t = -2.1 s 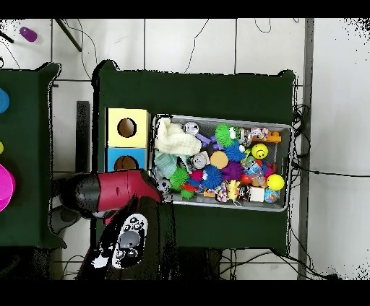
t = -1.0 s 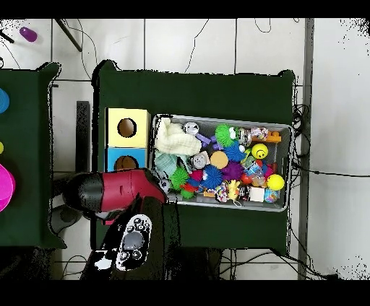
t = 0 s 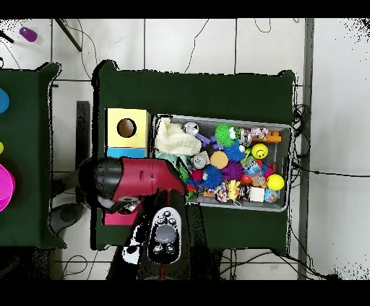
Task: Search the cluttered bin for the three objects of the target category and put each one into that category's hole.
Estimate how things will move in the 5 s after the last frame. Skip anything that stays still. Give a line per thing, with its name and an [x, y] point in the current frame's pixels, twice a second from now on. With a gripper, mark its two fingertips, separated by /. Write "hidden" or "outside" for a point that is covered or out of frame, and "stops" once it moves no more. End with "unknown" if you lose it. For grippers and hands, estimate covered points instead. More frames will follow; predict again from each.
gripper: [130, 201]/[139, 208] [127, 203]/[136, 211] [140, 187]/[150, 194] [164, 157]/[175, 159] [179, 156]/[189, 159] [198, 155]/[208, 159] [211, 160]/[221, 164] [209, 159]/[220, 162] [207, 158]/[218, 161] [217, 167]/[228, 173] [223, 186]/[233, 192]

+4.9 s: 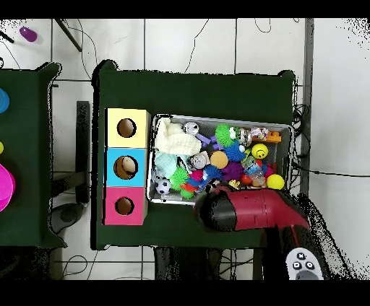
gripper: [224, 183]/[235, 189] [208, 194]/[219, 199] [193, 202]/[205, 204] [203, 213]/[215, 217] [212, 215]/[224, 221] [210, 217]/[221, 222] [205, 217]/[217, 220] [211, 206]/[223, 208] [221, 202]/[234, 204] [223, 200]/[236, 200] [219, 195]/[231, 194]

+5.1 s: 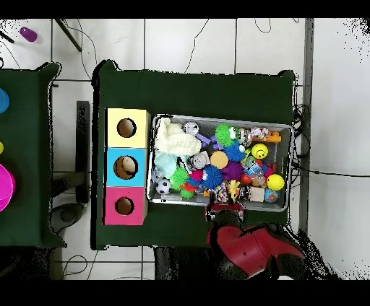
gripper: [219, 194]/[231, 194] [223, 195]/[235, 194] [232, 195]/[245, 195] [234, 188]/[246, 187] [230, 183]/[242, 182] [225, 175]/[237, 173] [232, 173]/[244, 171] [246, 169]/[258, 168] [232, 170]/[243, 168] [211, 174]/[222, 171] [214, 179]/[226, 177]

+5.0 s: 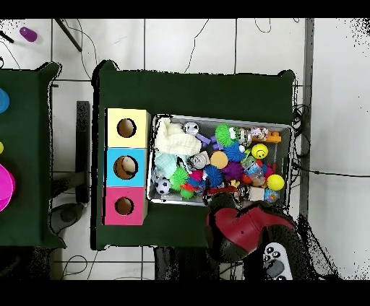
gripper: [213, 178]/[224, 176] [223, 184]/[234, 183] [228, 187]/[239, 186] [228, 190]/[240, 190] [228, 193]/[240, 193] [229, 195]/[240, 195] [230, 194]/[241, 194] [231, 192]/[242, 192] [229, 192]/[240, 193] [226, 193]/[237, 194] [226, 201]/[237, 202]

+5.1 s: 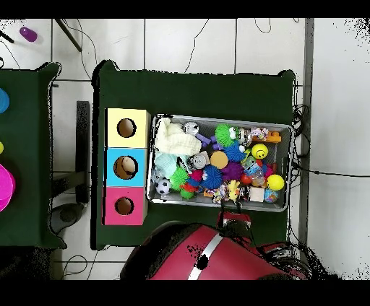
gripper: [227, 201]/[237, 202] [229, 202]/[240, 203] [235, 199]/[246, 200] [236, 196]/[247, 197] [235, 193]/[245, 194] [234, 191]/[245, 192] [232, 189]/[243, 190] [231, 187]/[242, 189] [230, 192]/[241, 193] [233, 196]/[233, 196] [235, 200]/[235, 200]

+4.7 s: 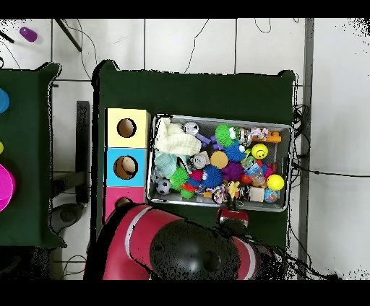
gripper: [234, 198]/[234, 198] [234, 200]/[234, 200] [230, 197]/[230, 197] [232, 196]/[232, 196] [233, 194]/[234, 194] [228, 193]/[240, 194] [231, 194]/[242, 195] [233, 194]/[244, 195] [232, 193]/[244, 195] [234, 189]/[245, 191] [233, 189]/[244, 191]

